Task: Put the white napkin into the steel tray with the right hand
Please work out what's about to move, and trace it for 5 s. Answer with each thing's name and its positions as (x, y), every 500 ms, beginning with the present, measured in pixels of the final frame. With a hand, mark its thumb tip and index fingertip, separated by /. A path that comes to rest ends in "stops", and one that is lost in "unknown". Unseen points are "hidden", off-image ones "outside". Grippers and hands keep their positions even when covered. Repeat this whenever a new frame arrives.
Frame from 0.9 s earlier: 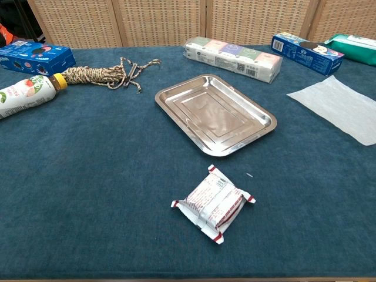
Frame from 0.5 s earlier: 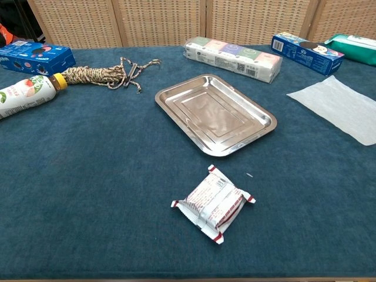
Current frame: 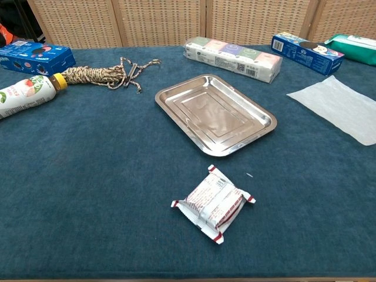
white napkin: (349, 108) (349, 108) (349, 108) (349, 108) (349, 108) (349, 108) (349, 107) (339, 100) (311, 87) (259, 55) (234, 89)
five-fingered robot hand: outside outside outside (363, 147)/(358, 130) (362, 151)/(355, 130) (358, 145)/(352, 127) (358, 137)/(357, 126) (352, 120)/(353, 113) (317, 85)/(318, 74) (259, 37)/(260, 25) (247, 82)/(247, 72)

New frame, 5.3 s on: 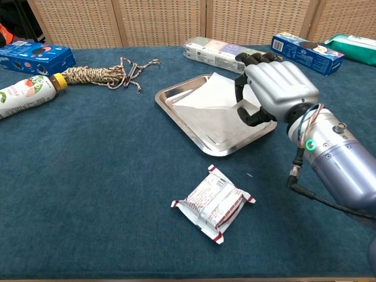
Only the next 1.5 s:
white napkin: (219, 109) (215, 111) (212, 112) (211, 113)
five-fingered robot hand: (240, 110)/(240, 100) (225, 123)/(225, 113) (220, 145)/(215, 98) (209, 141)/(202, 72)

